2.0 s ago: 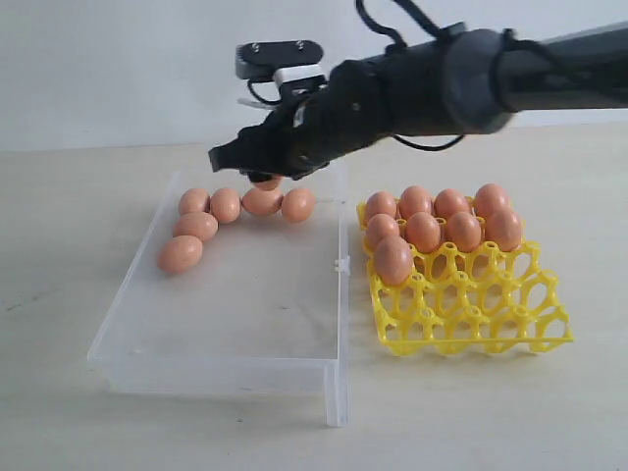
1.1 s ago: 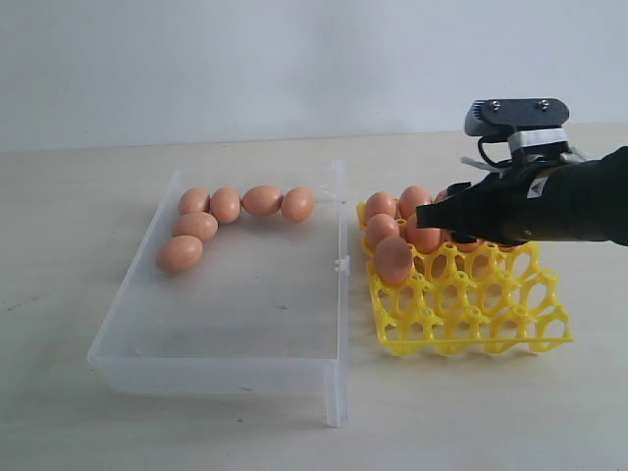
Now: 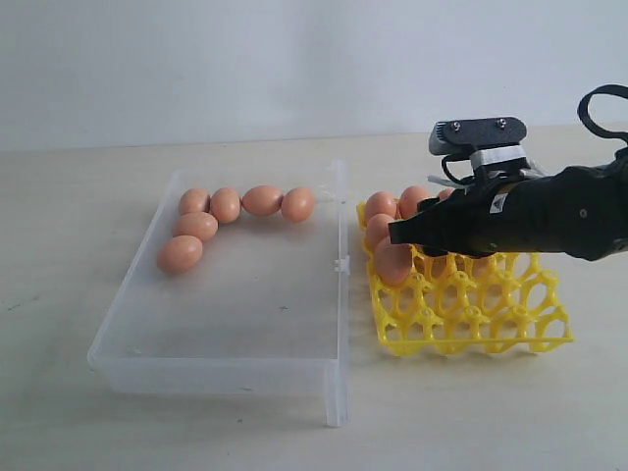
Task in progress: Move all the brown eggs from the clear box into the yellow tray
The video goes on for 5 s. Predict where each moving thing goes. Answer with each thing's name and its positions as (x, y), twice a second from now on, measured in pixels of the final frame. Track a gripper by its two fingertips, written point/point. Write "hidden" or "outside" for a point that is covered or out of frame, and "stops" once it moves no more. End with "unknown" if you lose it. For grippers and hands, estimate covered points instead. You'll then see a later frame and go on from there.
brown egg: (180, 254) (180, 254) (180, 254) (180, 254) (180, 254) (180, 254) (180, 254) (184, 250) (204, 231) (284, 218) (403, 211)
robot's right gripper: (410, 228)/(450, 223) (409, 247)/(451, 240) (406, 212)/(456, 206) (355, 155)/(384, 149) (228, 221)/(248, 211) (174, 246)/(215, 245) (154, 224)/(205, 237) (163, 241)/(208, 258) (180, 242)/(224, 247) (242, 158)/(293, 154) (400, 181)/(447, 173)

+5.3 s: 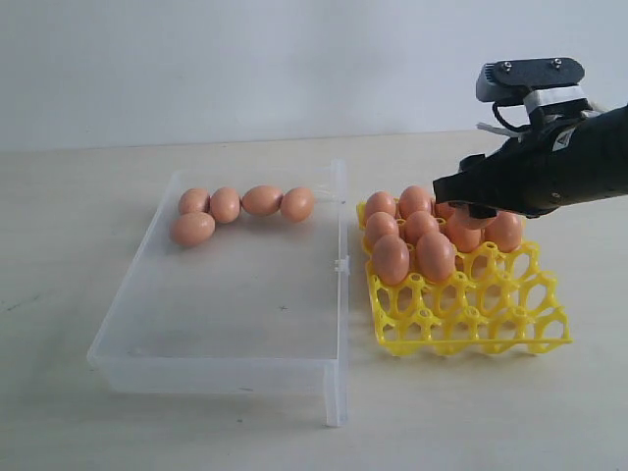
brown egg: (475, 207) (480, 225) (486, 243) (487, 246) (486, 246) (486, 248) (475, 249) (479, 255) stops
robot's right gripper: (448, 195)/(497, 188) (445, 241)/(490, 231) (461, 239)/(505, 227) (461, 239)/(506, 227) (460, 236)/(504, 224) (460, 239)/(506, 230) (450, 239)/(496, 232) (453, 246)/(499, 236) (451, 244)/(498, 234) (448, 236)/(499, 226) (398, 135)/(399, 135)

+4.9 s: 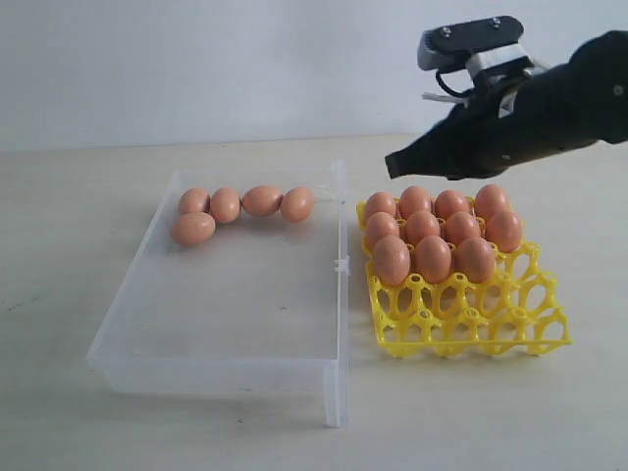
brown egg: (225, 205) (225, 205) (225, 205) (225, 205) (225, 205) (227, 204) (228, 191) hidden hidden hidden hidden
brown egg: (262, 200) (262, 200) (262, 200) (262, 200) (262, 200) (271, 200) stops
brown egg: (297, 205) (297, 205) (297, 205) (297, 205) (297, 205) (308, 208) (309, 210) (298, 210) stops
robot's right gripper: (428, 161)/(432, 160) (279, 144)/(302, 136) (199, 169)/(239, 162) (203, 189)/(242, 183) (202, 193)/(240, 188) (211, 207)/(248, 204) (211, 209)/(246, 205) (243, 191)/(283, 182) (448, 196)/(494, 194) (488, 229)/(533, 228) (484, 241)/(528, 240)

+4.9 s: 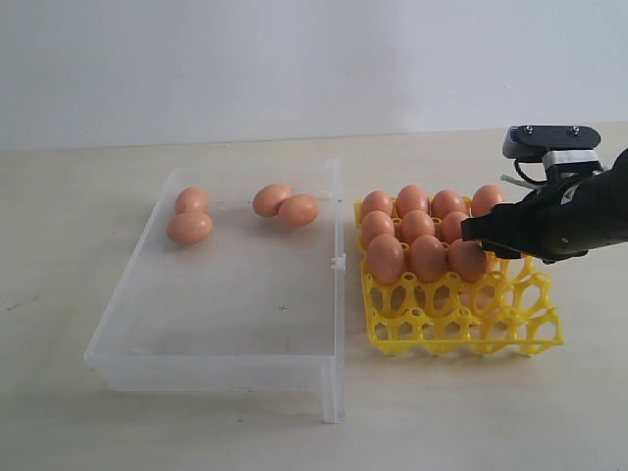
brown egg: (189, 228) (189, 228) (189, 228) (189, 228) (189, 228) (189, 228) (189, 228) (187, 237) (183, 254) (171, 271) (170, 280)
robot's right gripper: (484, 241)/(528, 240) (484, 241)/(528, 241) (483, 236)/(538, 237) (414, 129)/(414, 129) (233, 177)/(249, 175) (180, 171)/(227, 187) (188, 203)/(226, 227) (189, 207)/(224, 232) (189, 230)/(193, 233) (183, 183)/(183, 183) (124, 244)/(166, 216)

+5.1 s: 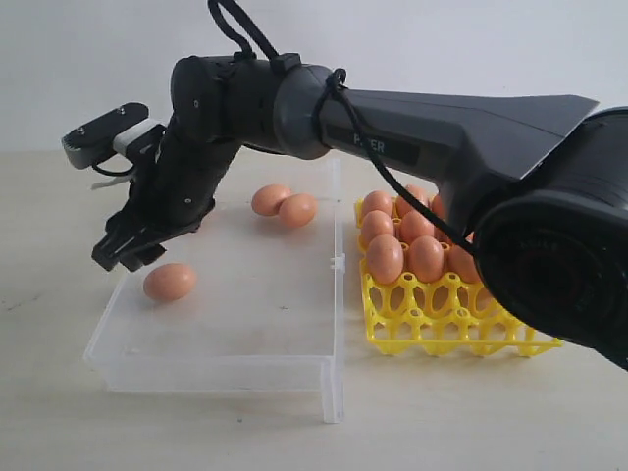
brown egg: (170, 282) (173, 282) (173, 282) (171, 281) (168, 285) (162, 291) stops
robot's right gripper: (126, 262)/(166, 230) (163, 283)/(195, 244) (147, 282)/(171, 238) (140, 306)/(163, 260) (142, 303)/(159, 269) (156, 282)/(157, 281) (129, 266)/(153, 238) (151, 260)/(196, 252) (166, 248)/(216, 248) (132, 273)/(186, 275) (133, 301)/(187, 300)

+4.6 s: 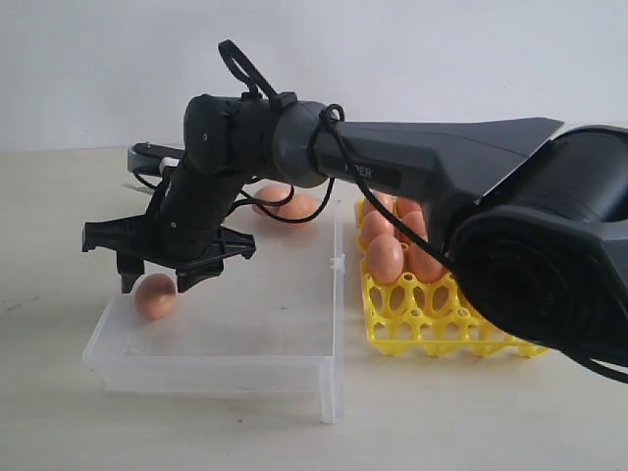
brown egg: (155, 295) (161, 293) (173, 285) (184, 244) hidden hidden hidden hidden hidden hidden (390, 296)
robot's right gripper: (125, 283)/(181, 284) (134, 300)/(188, 298) (145, 287)/(196, 285) (156, 287)/(197, 277) (183, 199)/(227, 189) (357, 217)/(400, 210) (365, 254)/(406, 244) (369, 271)/(410, 261) (364, 287)/(404, 275) (359, 287)/(408, 273) (356, 258)/(407, 248)

